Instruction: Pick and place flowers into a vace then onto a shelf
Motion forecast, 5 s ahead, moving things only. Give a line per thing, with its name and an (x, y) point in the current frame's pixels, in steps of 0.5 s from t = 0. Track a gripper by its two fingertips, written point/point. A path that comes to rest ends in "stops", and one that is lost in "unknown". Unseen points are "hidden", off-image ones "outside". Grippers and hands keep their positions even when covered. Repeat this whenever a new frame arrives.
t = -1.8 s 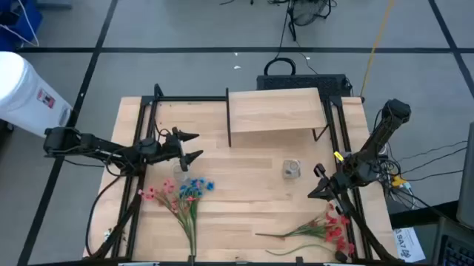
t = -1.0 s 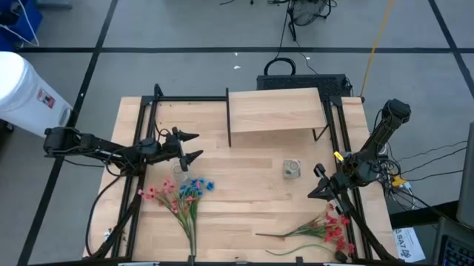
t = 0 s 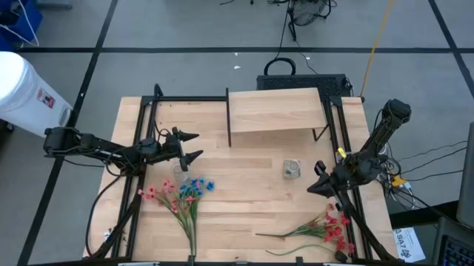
robot's left gripper: (200, 135)/(204, 150) (201, 138)/(204, 149) (199, 133)/(202, 144) (196, 127)/(201, 141) (198, 131)/(201, 146) stops
robot's right gripper: (309, 190)/(309, 190) (307, 181)/(307, 180) (298, 174)/(297, 174) (283, 184)/(283, 184) (268, 189)/(268, 189) (272, 189)/(272, 189) (278, 191)/(278, 191) (286, 213)/(286, 213) (281, 237)/(283, 228) (285, 241)/(286, 231) (287, 241)/(287, 232)

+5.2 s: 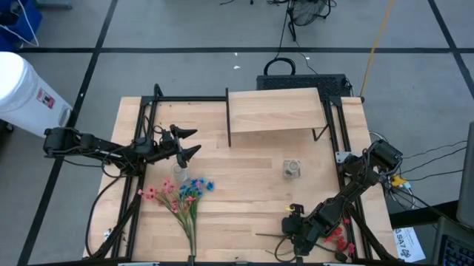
red flower bunch: (317, 232) (316, 234) (311, 228) (316, 214) (336, 201) (343, 194) (345, 199) (348, 210) (345, 212) (340, 206) (335, 200)
robot's right gripper: (287, 239)/(286, 230) (285, 231)/(285, 231) (279, 224)/(279, 224) (284, 209)/(284, 209) (297, 188)/(297, 188) (308, 181)/(308, 181) (310, 183)/(310, 183) (315, 189)/(315, 189) (316, 191)/(316, 191) (311, 184)/(311, 184) (311, 182)/(311, 182)

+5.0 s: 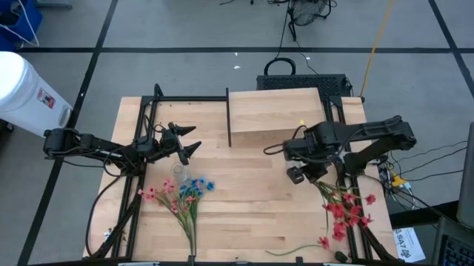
red flower bunch: (335, 200) (332, 190) (330, 180) (328, 179) (312, 224) (314, 225) (315, 226) (312, 226) (312, 227) (315, 226) (330, 222)
robot's right gripper: (311, 182)/(311, 182) (307, 176)/(307, 176) (303, 168)/(304, 168) (303, 170)/(304, 170) (300, 168)/(306, 167) (308, 182)/(311, 178) (301, 205)/(306, 201) (298, 208)/(304, 204) (293, 211)/(299, 207) (299, 210)/(302, 208) (296, 217)/(296, 217)

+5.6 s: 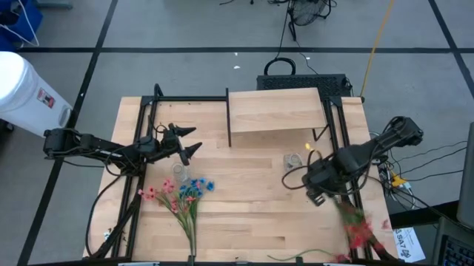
red flower bunch: (349, 216) (335, 213) (322, 210) (309, 206) (301, 201) (298, 199) (290, 196) (277, 190) (262, 184) (262, 178) (283, 166)
robot's right gripper: (328, 195)/(328, 195) (322, 192)/(322, 192) (317, 191)/(317, 191) (299, 184)/(299, 184) (290, 182)/(290, 182) (291, 181)/(291, 181) (279, 174)/(280, 174) (271, 166)/(271, 166) (262, 158)/(262, 158) (261, 156)/(261, 156) (281, 150)/(281, 150)

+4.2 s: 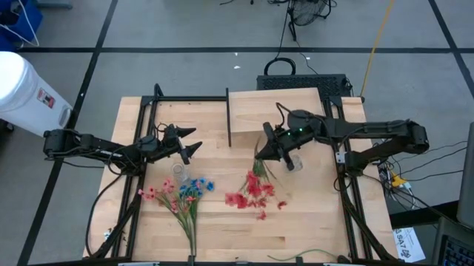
red flower bunch: (256, 182) (266, 175) (294, 160) (298, 154) (301, 153) (303, 151) (301, 151) (297, 151) (293, 152) (291, 152) (287, 160)
robot's right gripper: (256, 156)/(256, 156) (269, 156)/(269, 156) (288, 147)/(288, 147) (296, 149)/(296, 149) (297, 153)/(297, 153) (298, 153)/(298, 153) (298, 152)/(297, 153) (299, 150)/(295, 160) (299, 150)/(295, 163) (302, 154)/(296, 166) (301, 171)/(297, 170)

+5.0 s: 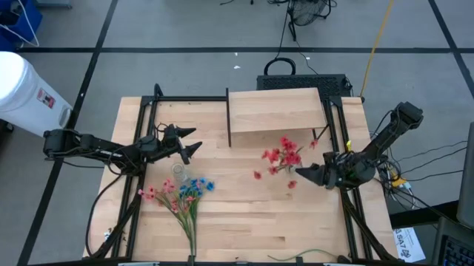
red flower bunch: (287, 160) (295, 168) (291, 166) stops
dark flower bud on green stem: (315, 255) (315, 255) (315, 255) (315, 255) (315, 255) (315, 255) (315, 255) (315, 255) (316, 257) (310, 252) (292, 233)
robot's right gripper: (301, 171)/(297, 170) (294, 187)/(292, 182) (284, 198)/(284, 193) (284, 219)/(285, 218) (299, 244)/(299, 244) (311, 256)/(311, 256) (315, 254)/(315, 254) (311, 257)/(316, 252) (313, 259)/(317, 255) (313, 256)/(313, 256) (291, 237)/(291, 237)

